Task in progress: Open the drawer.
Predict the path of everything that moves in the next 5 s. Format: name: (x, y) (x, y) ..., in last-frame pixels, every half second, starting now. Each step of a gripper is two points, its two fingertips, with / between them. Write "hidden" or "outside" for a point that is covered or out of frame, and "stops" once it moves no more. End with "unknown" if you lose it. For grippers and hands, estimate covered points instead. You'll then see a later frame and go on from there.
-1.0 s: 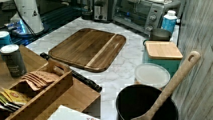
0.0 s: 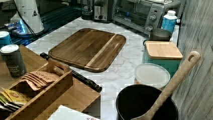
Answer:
black robot gripper: outside outside (84, 38)/(108, 33) (80, 43)/(103, 39) (74, 52)/(94, 49) (69, 59)/(91, 55) (64, 65)/(87, 62) (60, 71)/(83, 68) (60, 74)/(84, 71) (61, 75)/(86, 72) (65, 74)/(90, 71)

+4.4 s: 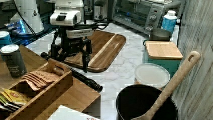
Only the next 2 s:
wooden drawer with black handle: (71, 73) (73, 72) (74, 71) (80, 69) (88, 65)
black robot gripper: (60, 75)/(85, 72) (64, 74)/(89, 71) (68, 73)/(93, 71) (80, 66)/(102, 64) (97, 55)/(114, 54)

